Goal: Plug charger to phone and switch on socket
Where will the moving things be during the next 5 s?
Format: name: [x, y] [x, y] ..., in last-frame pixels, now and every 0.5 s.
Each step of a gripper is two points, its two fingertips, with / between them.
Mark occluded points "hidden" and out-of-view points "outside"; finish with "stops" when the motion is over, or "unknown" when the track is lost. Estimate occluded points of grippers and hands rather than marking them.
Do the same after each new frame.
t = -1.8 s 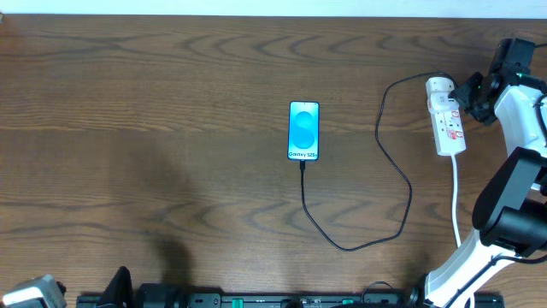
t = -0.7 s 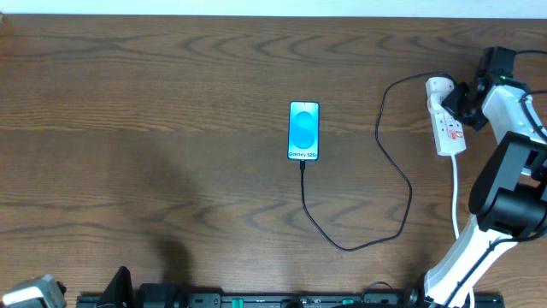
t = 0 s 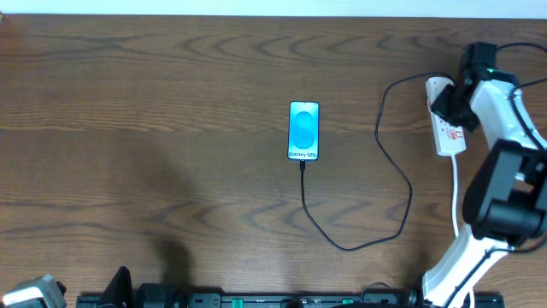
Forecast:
robot's left gripper: [64, 283]/[125, 268] [64, 283]/[125, 268] [57, 304]/[118, 285] outside outside outside outside stops
robot's right gripper: [457, 116]/[457, 116] [523, 92]/[523, 92] outside outside outside outside outside outside outside outside outside

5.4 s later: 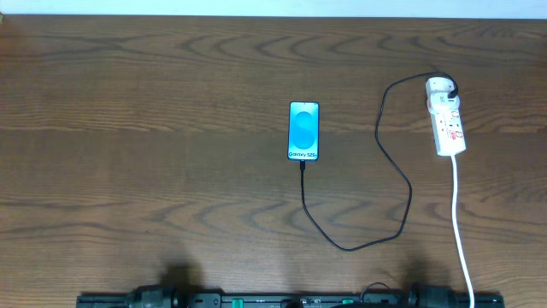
robot's right gripper: outside outside outside outside [489, 218]/outside [458, 178]/[515, 179] [440, 167]/[487, 173] [431, 164]/[475, 169] [422, 168]/[468, 174] [416, 173]/[464, 178] [416, 174]/[464, 177]

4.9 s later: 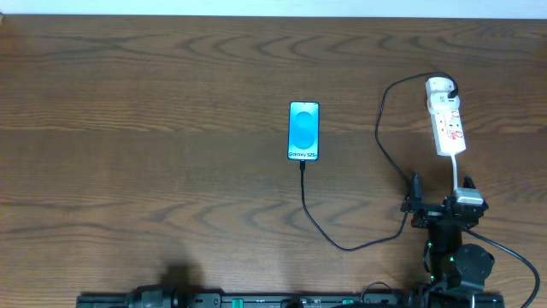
robot's left gripper: outside outside outside outside [97, 249]/[145, 233] [121, 213]/[163, 200] [142, 186]/[186, 185] [145, 175]/[189, 176] stops

